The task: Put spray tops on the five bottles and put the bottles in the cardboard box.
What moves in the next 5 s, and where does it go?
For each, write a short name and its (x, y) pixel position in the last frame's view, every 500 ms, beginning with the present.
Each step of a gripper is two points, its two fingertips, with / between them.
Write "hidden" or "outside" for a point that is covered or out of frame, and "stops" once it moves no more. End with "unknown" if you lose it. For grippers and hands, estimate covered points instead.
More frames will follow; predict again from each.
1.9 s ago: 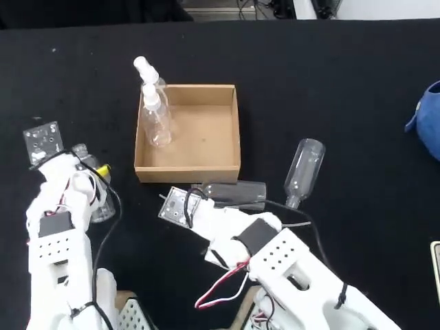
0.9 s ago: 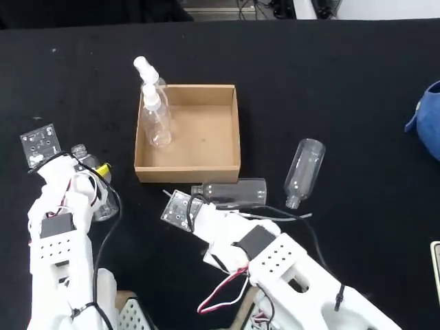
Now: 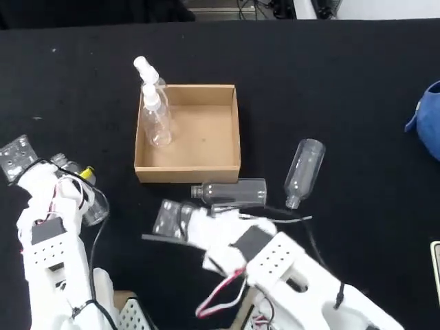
white spray top with tube: (199, 242) (280, 234) (360, 226) (374, 230) (374, 230) (374, 230) (374, 230) (375, 233) (375, 237) (373, 245) (364, 232)
right gripper: (220, 250)/(225, 237) (283, 244)/(292, 240) (347, 237)/(359, 243) (354, 240)/(375, 241) (353, 250)/(373, 236) (358, 258)/(367, 234) (361, 256)/(364, 239) (356, 248)/(362, 235) (351, 240)/(360, 230) (353, 232)/(366, 228) (342, 228)/(353, 222)

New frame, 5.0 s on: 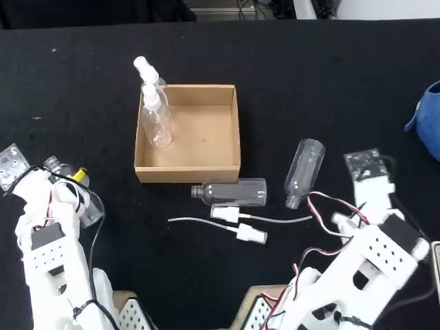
clear plastic bottle: (74, 192) (74, 192) (74, 192) (74, 192) (74, 192) (74, 192) (74, 192) (73, 193) (72, 193) (77, 192) (87, 186)
white spray top with tube: (364, 232) (368, 228) (368, 230) (368, 231) (368, 232) (368, 237) (363, 232) (365, 232) (370, 234) (375, 232) (375, 189)
left gripper: (57, 186)/(85, 168) (57, 186)/(85, 168) (57, 186)/(85, 168) (57, 186)/(85, 168) (57, 186)/(85, 168) (57, 186)/(85, 168) (57, 186)/(85, 168) (56, 186)/(83, 169) (54, 187)/(82, 169) (59, 185)/(87, 168) (68, 178)/(97, 164)
right gripper: (342, 228)/(353, 222) (341, 226)/(351, 217) (342, 227)/(353, 217) (344, 227)/(354, 217) (345, 228)/(355, 217) (357, 223)/(371, 221) (352, 218)/(366, 215) (354, 218)/(368, 215) (358, 220)/(372, 216) (364, 218)/(377, 214) (366, 183)/(384, 180)

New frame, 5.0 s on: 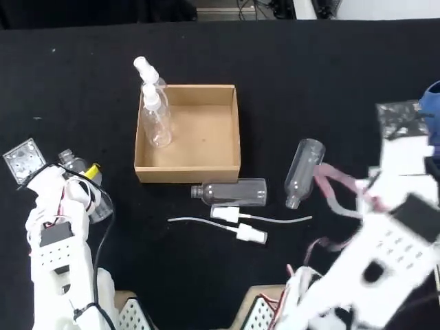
clear plastic bottle: (87, 186) (87, 183) (84, 177) (85, 178) (72, 151) (91, 145) (110, 139) (126, 133) (146, 135) (144, 135) (142, 134)
white spray top with tube: (375, 189) (307, 122) (230, 52) (217, 56) (197, 65) (203, 64) (210, 63) (219, 62) (208, 52) (195, 54) (181, 56)
left gripper: (68, 178)/(97, 164) (67, 174)/(96, 160) (63, 167)/(93, 154) (63, 168)/(93, 155) (47, 145)/(81, 131) (67, 136)/(102, 125) (86, 126)/(122, 119) (104, 117)/(142, 115) (130, 117)/(169, 124) (127, 116)/(167, 123) (124, 115)/(165, 122)
right gripper: (366, 183)/(384, 180) (288, 113)/(318, 108) (210, 39)/(242, 31) (199, 43)/(229, 34) (177, 54)/(206, 45) (186, 52)/(217, 45) (195, 49)/(228, 46) (203, 49)/(239, 47) (192, 41)/(228, 37) (179, 43)/(217, 40) (166, 45)/(206, 43)

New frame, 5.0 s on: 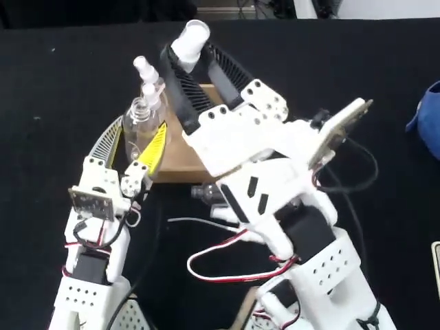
white spray top with tube: (181, 56) (182, 55) (182, 54) (181, 54) (182, 55) (183, 57) (184, 59) (172, 60) (143, 80) (140, 107) (139, 112)
right gripper: (166, 45)/(206, 43) (166, 45)/(206, 42) (166, 45)/(206, 41) (164, 46)/(205, 41) (164, 47)/(206, 43) (166, 49)/(208, 45) (169, 51)/(211, 48) (157, 52)/(195, 47) (126, 72)/(159, 61) (106, 94)/(134, 72) (124, 97)/(149, 70)

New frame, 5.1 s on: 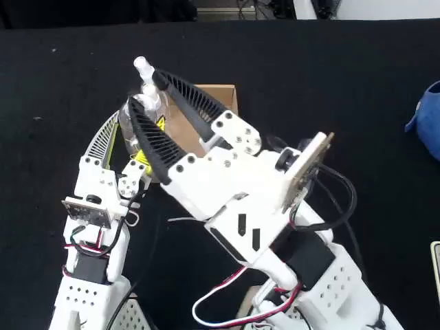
clear plastic bottle: (140, 127) (140, 127) (140, 127) (140, 127) (140, 127) (125, 130) (53, 146) (4, 159) (4, 159) (4, 159) (3, 165)
white spray top with tube: (140, 111) (140, 111) (137, 107) (137, 107) (137, 108) (121, 110) (56, 116) hidden hidden hidden hidden
left gripper: (118, 111)/(164, 116) (118, 111)/(164, 117) (118, 111)/(164, 117) (118, 111)/(164, 117) (118, 111)/(164, 117) (103, 115)/(148, 119) (33, 139)/(69, 129) (0, 161)/(12, 143) (0, 161)/(11, 143) (0, 161)/(11, 142) (0, 168)/(11, 149)
right gripper: (130, 96)/(154, 69) (151, 125)/(159, 118) (130, 108)/(139, 103) (166, 96)/(174, 91) (255, 95)/(262, 93) (256, 143)/(263, 142) stops

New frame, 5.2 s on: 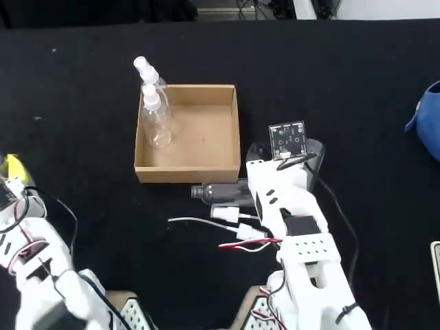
left gripper: (0, 173)/(10, 154) (0, 179)/(6, 160) (0, 189)/(0, 169) (0, 196)/(0, 175) (0, 199)/(0, 179) (0, 199)/(0, 179) (0, 202)/(2, 177) (0, 205)/(5, 174) (0, 202)/(4, 172) (0, 190)/(1, 166) (0, 183)/(3, 162)

